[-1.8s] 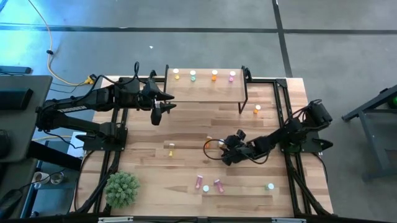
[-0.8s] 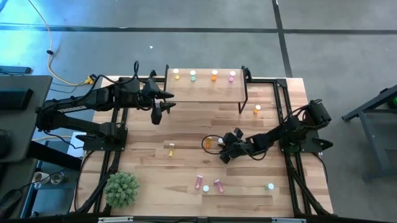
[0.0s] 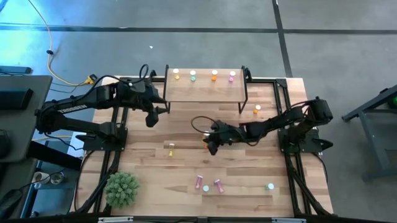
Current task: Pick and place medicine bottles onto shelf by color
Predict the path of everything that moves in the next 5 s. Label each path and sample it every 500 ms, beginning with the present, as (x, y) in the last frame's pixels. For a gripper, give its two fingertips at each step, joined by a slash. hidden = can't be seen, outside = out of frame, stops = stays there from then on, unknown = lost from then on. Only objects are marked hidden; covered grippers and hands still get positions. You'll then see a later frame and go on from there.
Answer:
yellow bottle with white cap: (206, 136) (201, 125) (194, 125) (194, 130) (194, 135) (192, 141) (189, 140) (187, 139) (187, 138) (187, 138) (186, 134)
robot's left gripper: (167, 103)/(168, 110) (166, 113)/(166, 120) (166, 128)/(165, 133) (177, 125)/(175, 131) (182, 127)/(179, 133) (186, 132)/(184, 138) (186, 135)/(184, 140) stops
robot's right gripper: (203, 140)/(204, 138) (199, 129)/(200, 127) (190, 130)/(191, 129) (189, 133)/(190, 132) (192, 142)/(193, 141) (191, 147)/(192, 146) (186, 145)/(187, 144) (184, 144)/(185, 142) (184, 143)/(185, 142) (184, 143)/(185, 141) (183, 143)/(186, 138)

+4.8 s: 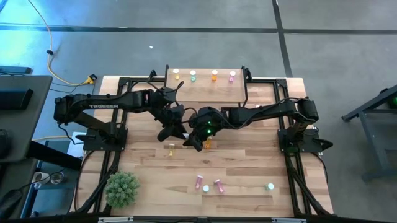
yellow bottle with white cap: (187, 138) (184, 127) (182, 115) (179, 104) (175, 88) stops
robot's left gripper: (186, 136)/(185, 139) (187, 133)/(185, 136) (185, 119)/(184, 122) (178, 100)/(179, 104) (170, 80)/(172, 84) (173, 80)/(175, 83) (174, 81)/(176, 84) stops
robot's right gripper: (183, 144)/(185, 139) (187, 141)/(189, 136) (190, 137)/(193, 133) (193, 119)/(197, 114) (203, 90)/(207, 85) (219, 64)/(224, 60) (222, 59)/(228, 55) stops

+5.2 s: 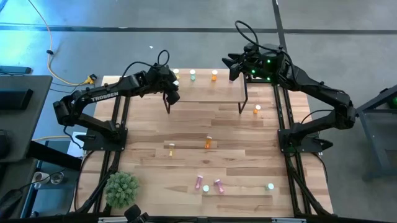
robot's left gripper: (174, 81)/(178, 86) (173, 80)/(178, 87) (173, 76)/(178, 83) (169, 70)/(174, 78) (163, 72)/(168, 80) (162, 85)/(167, 92) (162, 86)/(167, 94) (159, 85)/(164, 93) (158, 87)/(162, 96) stops
robot's right gripper: (222, 59)/(228, 55) (222, 59)/(228, 55) (222, 59)/(228, 55) (223, 65)/(229, 61) (232, 66)/(238, 63) (241, 77)/(248, 76) (226, 104)/(233, 104) (214, 129)/(222, 130) (204, 138)/(211, 139) (204, 143)/(211, 144) (205, 147)/(211, 147)

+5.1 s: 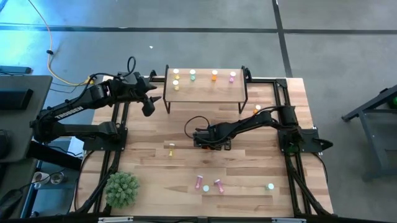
orange bottle with white cap: (208, 142) (195, 136) (183, 130) (171, 125) (169, 117) (170, 113) (171, 110) (172, 109) (172, 109) (173, 105) (178, 100)
robot's left gripper: (157, 88)/(161, 97) (158, 93)/(161, 102) (162, 103)/(162, 112) (163, 109)/(161, 118) (167, 109)/(163, 117) (172, 107)/(167, 115) (176, 107)/(172, 115) (175, 109)/(173, 113) (175, 110)/(173, 113) (176, 105)/(175, 108) (177, 99)/(177, 102)
robot's right gripper: (206, 147)/(211, 147) (201, 146)/(204, 146) (178, 138)/(180, 137) (170, 132)/(171, 130) (168, 124)/(169, 122) (168, 118)/(169, 115) (168, 117)/(170, 114) (168, 117)/(170, 114) (168, 117)/(170, 114) (171, 117)/(175, 111) (188, 94)/(193, 88)

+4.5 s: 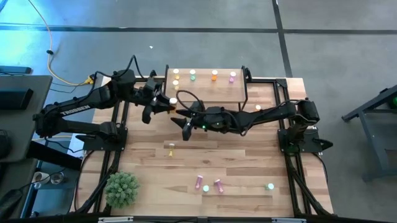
orange bottle with white cap: (173, 105) (178, 100) (184, 95) (190, 94) (193, 94) (193, 95) (194, 95) (194, 95) (194, 95) (194, 95) (201, 90)
robot's left gripper: (176, 105)/(175, 108) (177, 99)/(177, 102) (182, 96)/(183, 99) (193, 93)/(193, 97) (194, 94)/(195, 97) (194, 94)/(195, 97) (196, 96)/(196, 100) (196, 96)/(197, 99) (196, 96)/(197, 99) (196, 94)/(197, 101) (195, 92)/(196, 100)
robot's right gripper: (171, 117)/(175, 111) (188, 94)/(193, 88) (200, 70)/(205, 64) (198, 80)/(200, 72) (198, 89)/(199, 82) (193, 97)/(194, 89) (192, 99)/(193, 92) (192, 98)/(193, 92) (192, 98)/(193, 93) (193, 96)/(193, 91) (206, 78)/(207, 74)

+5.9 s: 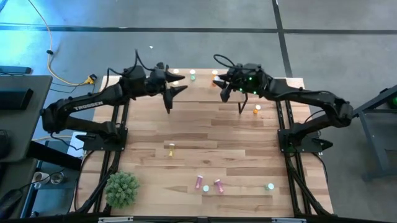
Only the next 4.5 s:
robot's left gripper: (185, 78)/(188, 86) (181, 72)/(184, 80) (181, 71)/(184, 80) (180, 70)/(183, 78) (180, 70)/(183, 78) (180, 70)/(183, 78) (180, 70)/(183, 78) (180, 74)/(183, 82) (178, 80)/(181, 88) (171, 102)/(174, 108)
robot's right gripper: (213, 81)/(215, 78) (212, 86)/(214, 83) (212, 81)/(215, 77) (211, 86)/(213, 83) (211, 87)/(214, 83) (211, 87)/(214, 83) (210, 87)/(214, 82) (210, 85)/(213, 80) (211, 86)/(214, 81) (212, 103)/(215, 97)

